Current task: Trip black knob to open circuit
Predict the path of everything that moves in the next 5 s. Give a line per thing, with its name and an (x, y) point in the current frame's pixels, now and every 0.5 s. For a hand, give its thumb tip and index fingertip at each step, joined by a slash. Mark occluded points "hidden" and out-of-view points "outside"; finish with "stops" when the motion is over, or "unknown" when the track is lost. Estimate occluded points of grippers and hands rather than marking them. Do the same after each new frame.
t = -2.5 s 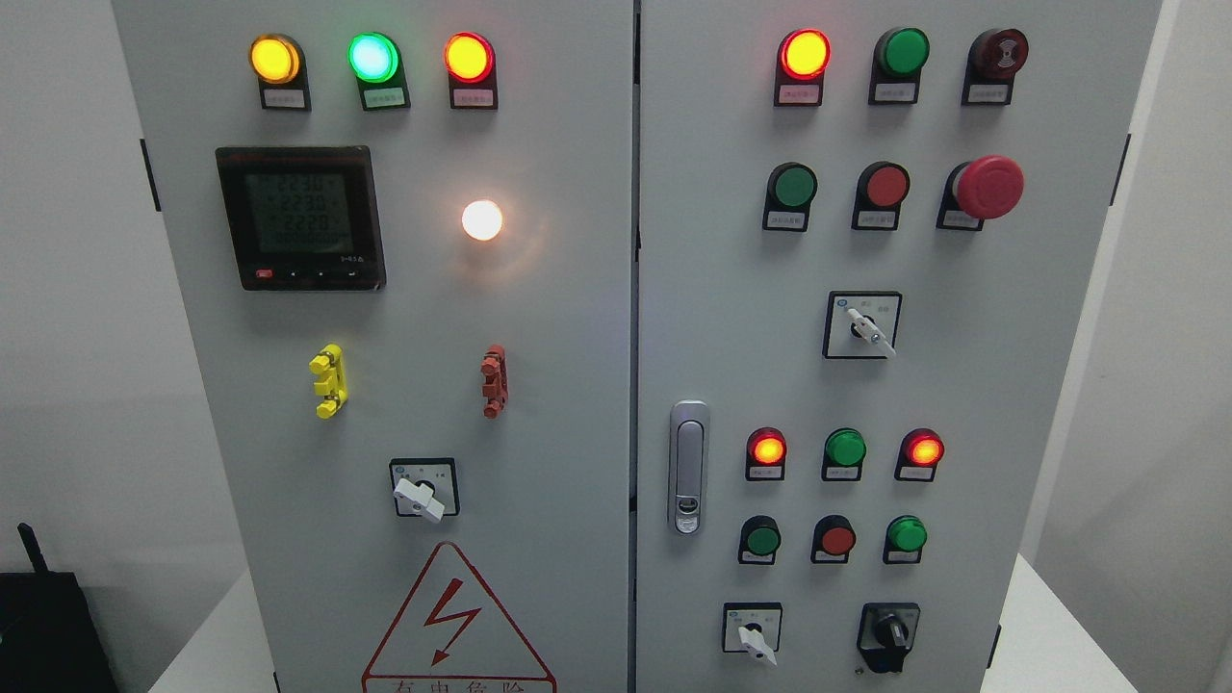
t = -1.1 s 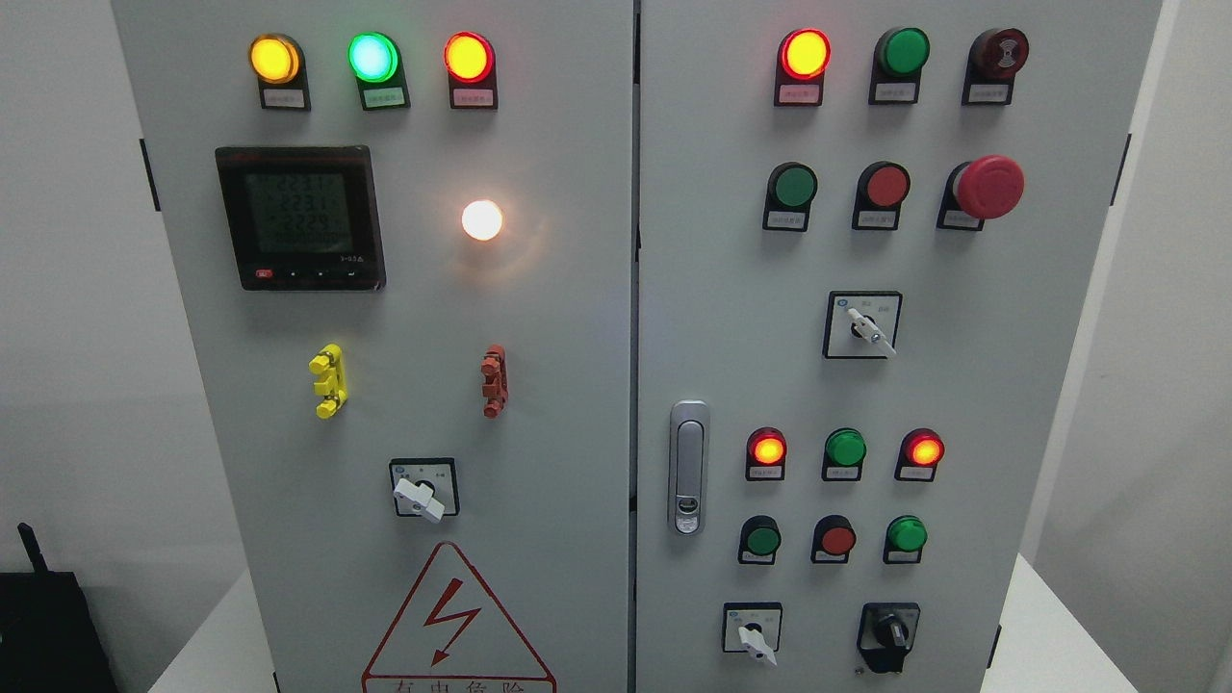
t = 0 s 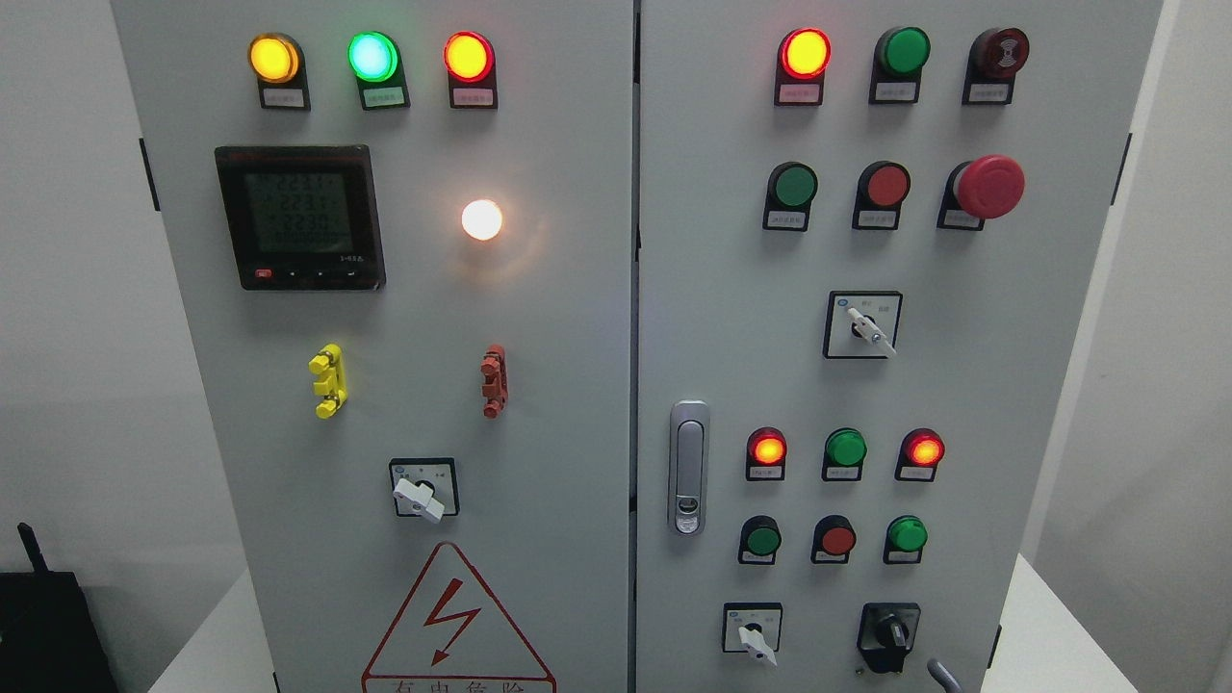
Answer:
right robot hand: (924, 691)/(932, 664) (923, 691)/(930, 661) (914, 691)/(923, 657) (895, 691)/(905, 653) (888, 691)/(898, 653) (881, 691)/(891, 653) (874, 691)/(884, 653) stops

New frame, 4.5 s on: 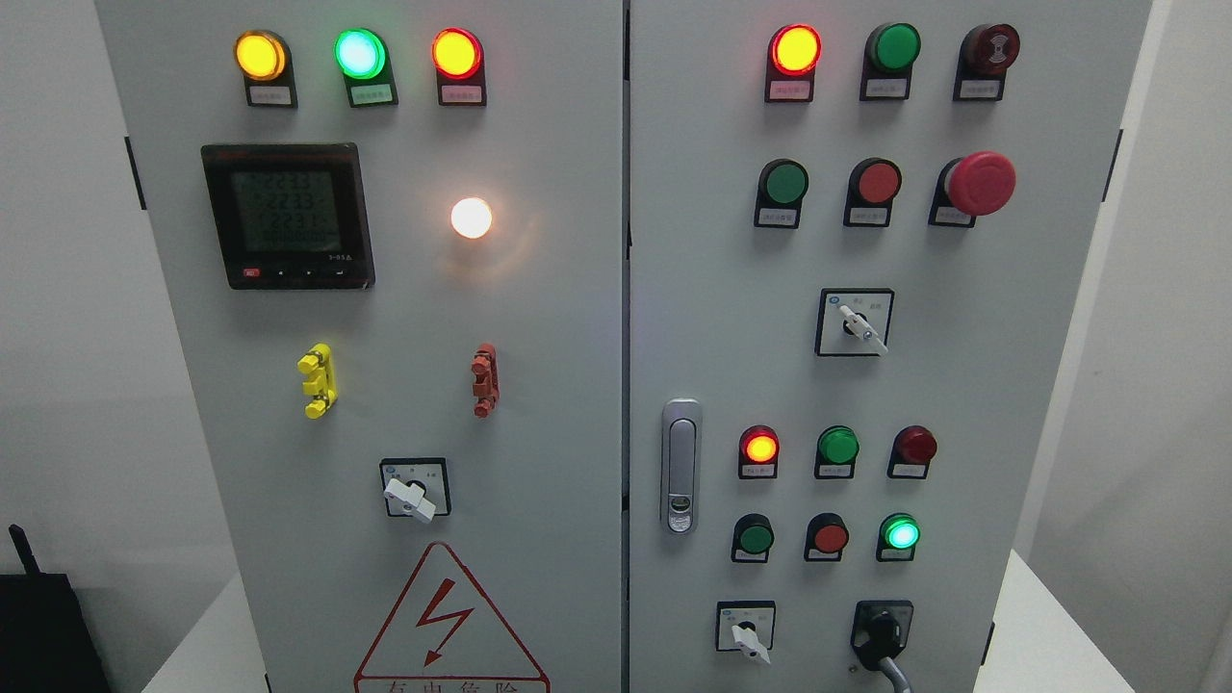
right robot hand: (866, 691)/(876, 653) (866, 691)/(876, 653) (866, 691)/(877, 653) (869, 691)/(879, 653) (873, 691)/(883, 653) (885, 691)/(893, 653) (892, 691)/(901, 656) (897, 691)/(906, 666) (901, 691)/(910, 677) (905, 691)/(914, 689) outside

